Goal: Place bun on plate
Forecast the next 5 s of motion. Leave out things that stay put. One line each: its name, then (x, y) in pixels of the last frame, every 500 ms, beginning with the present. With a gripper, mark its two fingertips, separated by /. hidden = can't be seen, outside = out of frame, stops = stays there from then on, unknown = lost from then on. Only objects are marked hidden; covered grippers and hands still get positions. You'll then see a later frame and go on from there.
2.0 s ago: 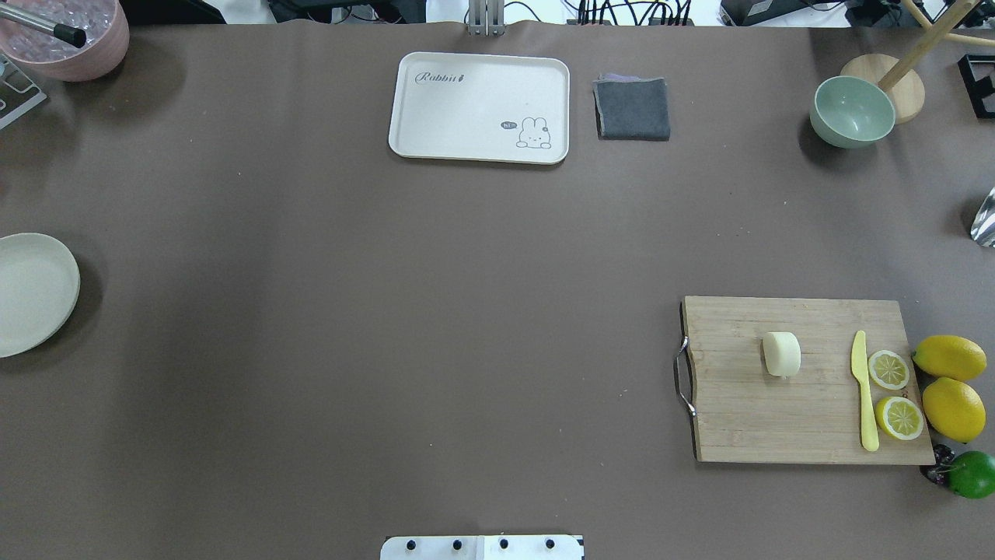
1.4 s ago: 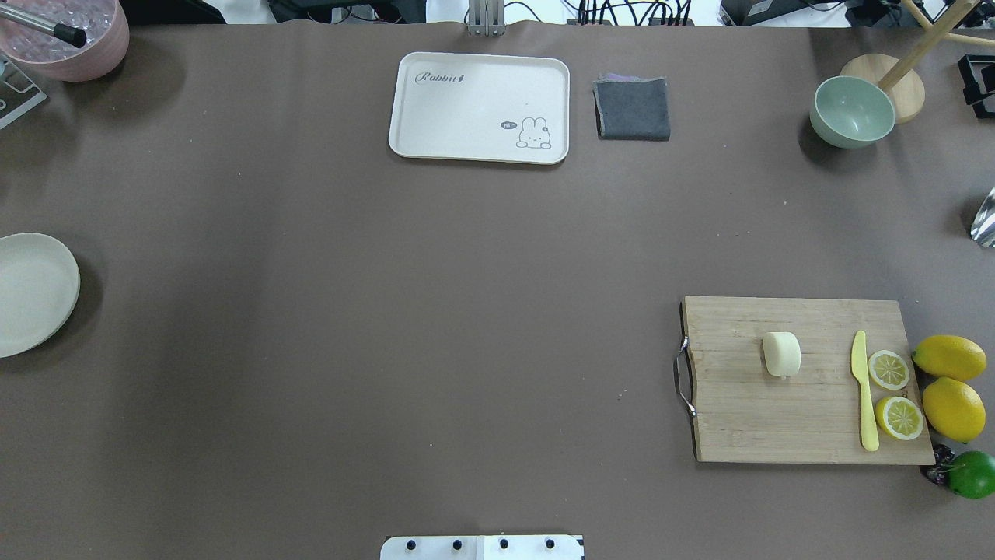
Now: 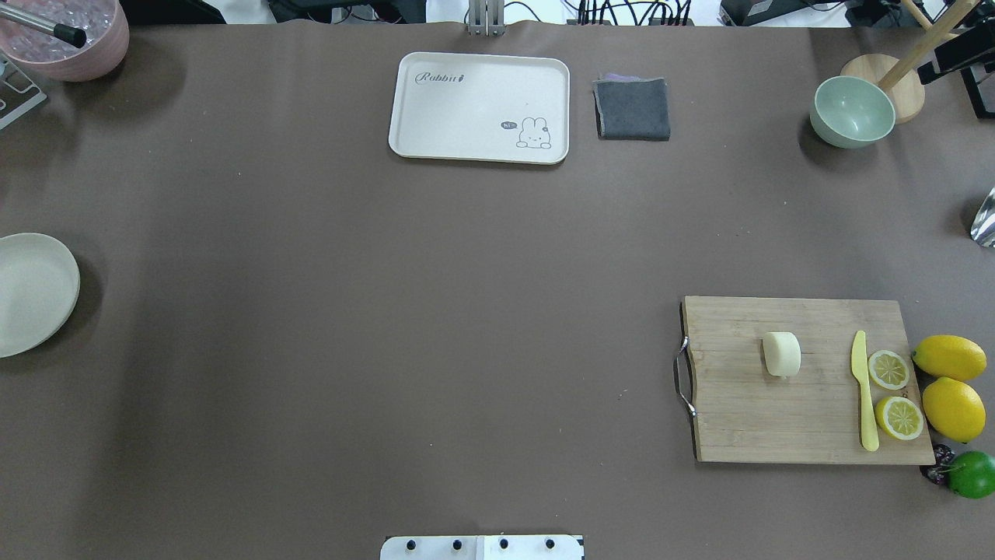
robot's left gripper: outside outside outside outside outside outside outside outside outside outside/(2, 287) outside

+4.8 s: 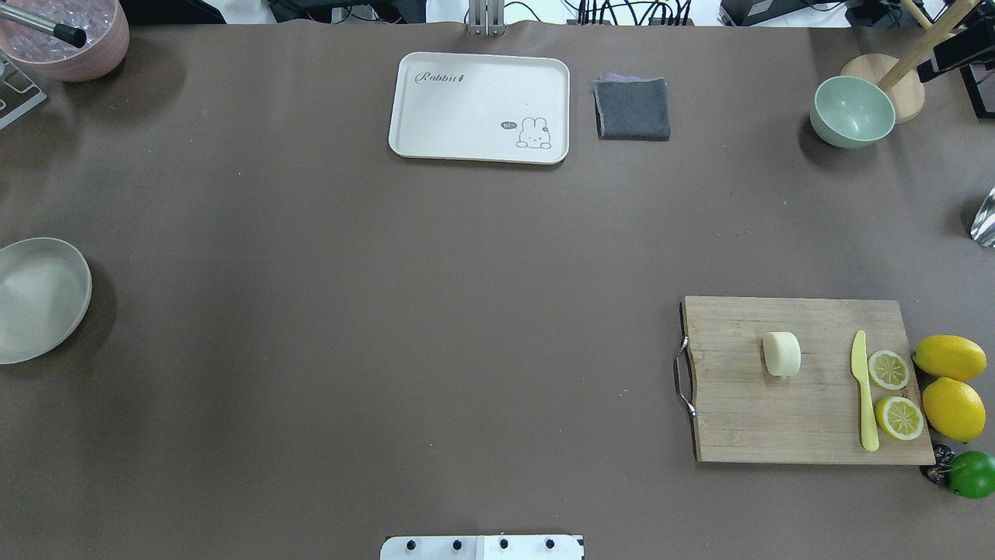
round cream plate: (22, 302) (30, 291) (42, 249) (142, 221) (271, 199) (380, 193) (423, 241) (466, 289) (480, 308) stops
robot's left gripper: outside outside outside (36, 152)/(38, 152) (184, 138)/(186, 138) (333, 194)/(336, 194) (403, 260)/(406, 261) (417, 288)/(420, 288) (392, 279)/(433, 282) (329, 218)/(376, 221) (224, 154)/(271, 157)
robot's right gripper: (928, 68)/(990, 56) (920, 67)/(982, 54) (916, 63)/(977, 50) (904, 71)/(965, 58) (878, 90)/(936, 77) (876, 90)/(933, 77) (875, 93)/(932, 79) (872, 108)/(927, 92) (866, 118)/(918, 101) (849, 117)/(900, 99) (837, 109)/(891, 93)

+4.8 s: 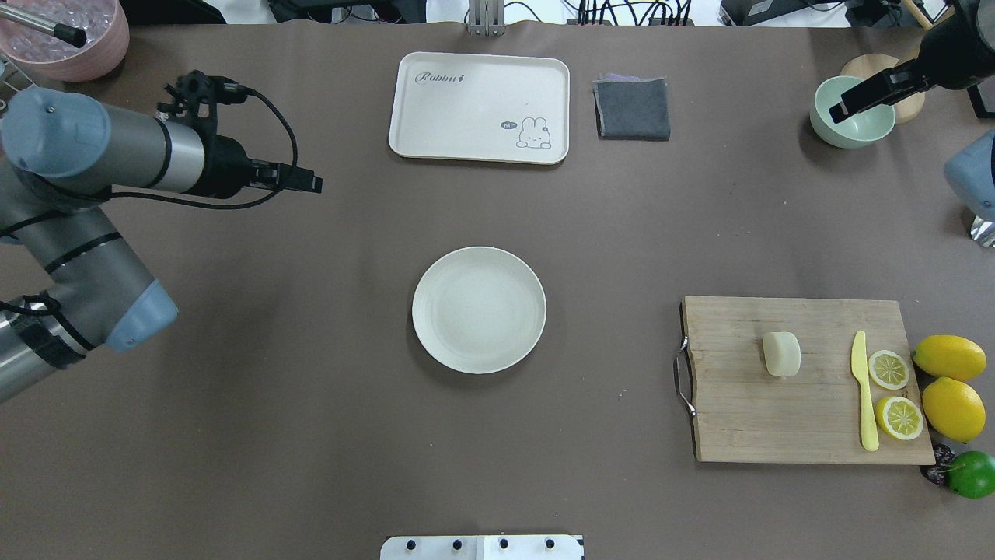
white bun: (782, 353) (782, 353) (782, 353) (782, 353) (782, 353) (782, 353) (781, 350) (780, 347) (779, 344) (751, 298) (650, 261)
robot's left gripper: (274, 181)/(320, 186) (182, 133)/(230, 138) (142, 112)/(190, 125) (143, 112)/(190, 127) (140, 118)/(186, 133) (144, 114)/(190, 130) stops
robot's right gripper: (839, 111)/(891, 94) (849, 130)/(904, 115) (882, 216)/(933, 204) (801, 265)/(853, 259) (759, 309)/(813, 301) (771, 339)/(826, 331) (767, 353)/(818, 346) (768, 354)/(802, 350) (780, 344)/(788, 343) (763, 297)/(770, 296) (650, 248)/(655, 247)

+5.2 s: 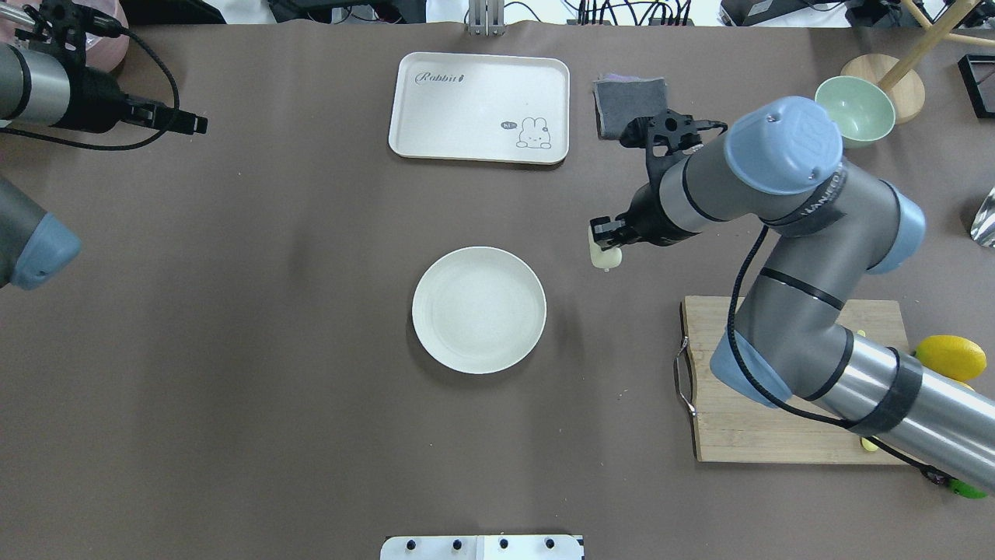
white bun: (605, 249) (559, 277) (512, 304) (488, 318) stops
robot's left gripper: (156, 112)/(204, 126) (182, 118)/(229, 129) (188, 123)/(234, 130) (187, 129)/(234, 134) (193, 136)/(239, 140) (158, 122)/(206, 124) (50, 83)/(101, 82) outside outside outside outside
robot's right gripper: (609, 244)/(614, 243) (533, 268)/(538, 267) (494, 313)/(500, 311) (456, 329)/(498, 314) (452, 317)/(509, 297) (480, 268)/(537, 254) (554, 202)/(612, 200) (699, 157)/(758, 149) (847, 127)/(910, 113) (939, 137)/outside outside

